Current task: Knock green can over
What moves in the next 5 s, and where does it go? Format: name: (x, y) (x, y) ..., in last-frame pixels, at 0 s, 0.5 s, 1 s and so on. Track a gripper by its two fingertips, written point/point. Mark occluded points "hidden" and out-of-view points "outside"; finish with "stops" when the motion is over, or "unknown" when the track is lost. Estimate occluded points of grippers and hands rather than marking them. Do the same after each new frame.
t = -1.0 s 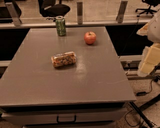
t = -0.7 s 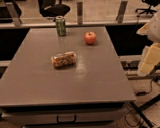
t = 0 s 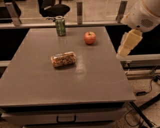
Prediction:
robot gripper: (120, 57)/(122, 22) (98, 46)/(107, 17) (83, 39)/(94, 15) (74, 35)/(85, 14) (67, 32)/(78, 14) (61, 32)/(73, 16) (56, 33)/(68, 18) (54, 32)/(65, 18) (52, 30)/(64, 16) (51, 29)/(61, 17) (52, 27)/(59, 19)

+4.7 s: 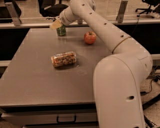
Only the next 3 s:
green can: (60, 26) (58, 26) (59, 24) (61, 24) (62, 28) (63, 32) (65, 36)
robot gripper: (51, 28)/(60, 18) (52, 27)/(58, 19) (54, 24)/(59, 18) (56, 26)/(60, 19) (58, 29)/(61, 22) (60, 34)/(62, 26) (62, 38)/(63, 30)

